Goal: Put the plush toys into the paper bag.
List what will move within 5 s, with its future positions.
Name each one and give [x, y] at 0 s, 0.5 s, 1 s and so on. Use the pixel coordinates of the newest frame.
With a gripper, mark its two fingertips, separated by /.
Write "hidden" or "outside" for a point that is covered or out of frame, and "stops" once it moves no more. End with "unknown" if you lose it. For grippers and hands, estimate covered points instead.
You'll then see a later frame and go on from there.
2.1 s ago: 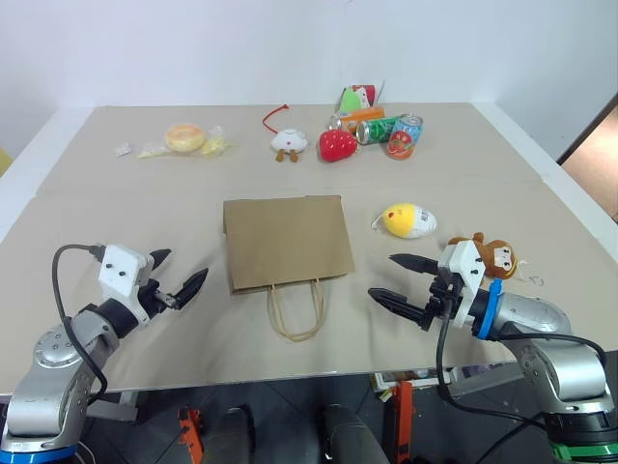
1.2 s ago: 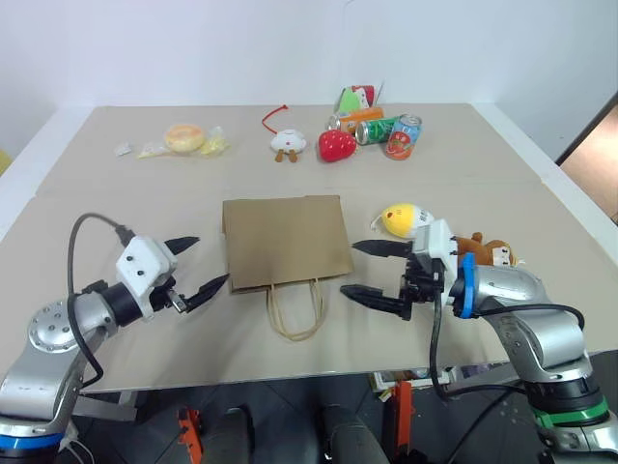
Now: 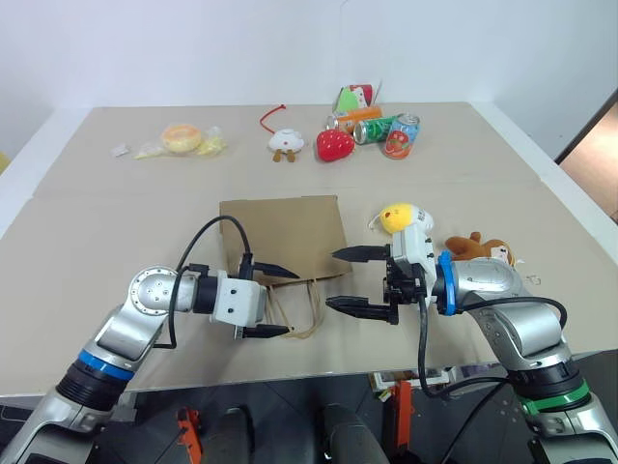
brown paper bag: [288, 243] [286, 241] [291, 235] [289, 223] [289, 219] [292, 220] [297, 208] [302, 203] [288, 214] [288, 209] [292, 215]
left gripper: [299, 277]/[291, 330] [305, 287]/[302, 293] [312, 220]/[310, 226] [302, 190]/[304, 194] [306, 171]/[308, 175] [303, 142]/[306, 146] [324, 96]/[327, 101] [348, 91]/[349, 97] [277, 130]/[280, 134] [285, 140]/[288, 144] [295, 153]/[297, 157]
right gripper: [332, 254]/[325, 302] [331, 254]/[324, 302] [345, 252]/[335, 296] [329, 243]/[318, 270] [298, 226]/[296, 229] [293, 246]/[291, 249] [299, 241]/[297, 245] [300, 238]/[298, 242] [303, 241]/[301, 245] [335, 229]/[329, 236] [409, 188]/[380, 210]

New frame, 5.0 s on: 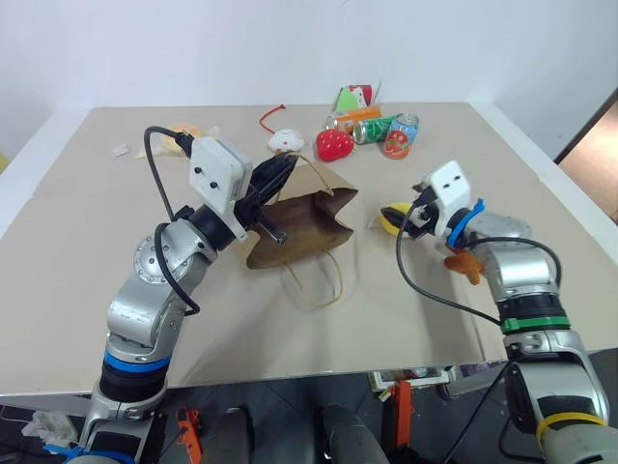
brown paper bag: [292, 215] [291, 212] [289, 211] [288, 211] [291, 214] [292, 215] [289, 214] [288, 214] [283, 212] [275, 206] [272, 208]
yellow and white plush toy: [408, 220] [375, 217] [335, 212] [295, 208] [288, 218] [280, 226] [276, 225] [276, 225] [273, 226] hidden hidden
brown monkey plush toy: [481, 257] [481, 257] [481, 257] [481, 257] [481, 257] [480, 258] [475, 260] [433, 254] [315, 222] [292, 199] [287, 216]
left gripper: [295, 153]/[297, 157] [292, 145]/[295, 150] [290, 137]/[293, 141] [288, 129]/[291, 132] [294, 138]/[297, 141] [299, 147]/[302, 150] [297, 146]/[300, 150] [297, 145]/[300, 149] [296, 141]/[299, 144] [296, 140]/[299, 144] [291, 136]/[294, 140]
right gripper: [409, 188]/[380, 210] [374, 198]/[348, 221] [335, 196]/[314, 217] [295, 194]/[280, 214] [364, 171]/[337, 198] [436, 164]/[404, 195] [465, 239]/[447, 256] [425, 240]/[418, 249] [302, 217]/[299, 223] [275, 189]/[268, 202] [295, 179]/[274, 215]

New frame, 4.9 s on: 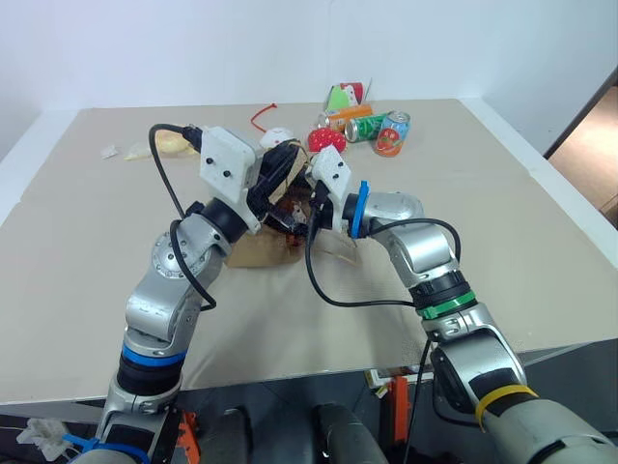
brown paper bag: [273, 208] [269, 207] [267, 206] [274, 208] [307, 213] [312, 218] stops
yellow and white plush toy: hidden [258, 211] [256, 210] [267, 211] [322, 215] [325, 228] [329, 228] [325, 227] [325, 227] hidden hidden
brown monkey plush toy: [289, 215] [281, 220] [279, 221] [285, 221] [307, 213] [306, 208] [313, 206] stops
left gripper: [296, 140]/[299, 144] [275, 124]/[279, 128] [272, 119]/[276, 124] [269, 122]/[273, 127] [263, 125]/[267, 129] [278, 133]/[281, 136] [264, 137]/[294, 160] [259, 169]/[294, 209] [277, 218]/[304, 259] [295, 210]/[324, 252] [297, 209]/[328, 246]
right gripper: [289, 181]/[267, 217] [319, 180]/[298, 215] [343, 216]/[325, 237] [339, 212]/[337, 217] [357, 149]/[355, 155] [358, 167]/[356, 173] [417, 124]/[387, 145] [423, 192]/[407, 209] [330, 238]/[329, 243] [315, 242]/[314, 246] [320, 234]/[319, 239]

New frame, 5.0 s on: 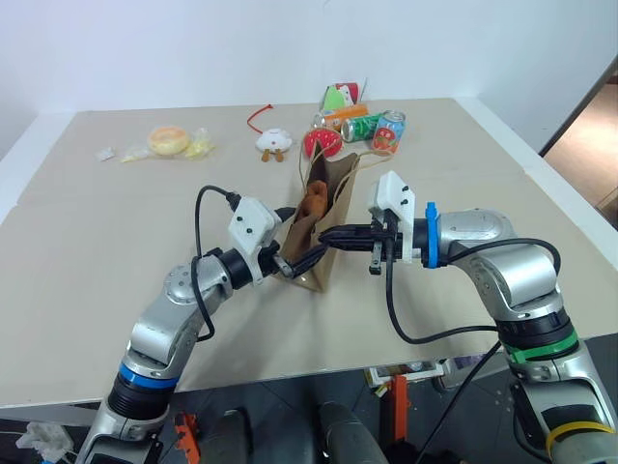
brown paper bag: [315, 220] [315, 220] [315, 220] [315, 220] [316, 221] [316, 221] [317, 221] [316, 218] [319, 215] [317, 233] [329, 273]
brown monkey plush toy: [313, 204] [313, 204] [314, 204] [314, 204] [315, 204] [317, 204] [317, 203] [315, 201] [323, 198] [327, 213] [347, 261]
left gripper: [297, 209]/[328, 246] [296, 208]/[329, 242] [295, 208]/[327, 241] [294, 209]/[325, 240] [291, 207]/[324, 241] [289, 205]/[322, 242] [287, 206]/[321, 239] [287, 211]/[318, 237] [299, 213]/[302, 217] [280, 215]/[283, 220] [288, 243]/[292, 249]
right gripper: [320, 234]/[319, 239] [320, 231]/[319, 236] [320, 231]/[319, 235] [320, 230]/[319, 235] [318, 240]/[317, 245] [316, 250]/[315, 255] [313, 257]/[312, 261] [312, 254]/[311, 259] [313, 254]/[312, 259] [395, 155]/[385, 200] [404, 161]/[406, 209]

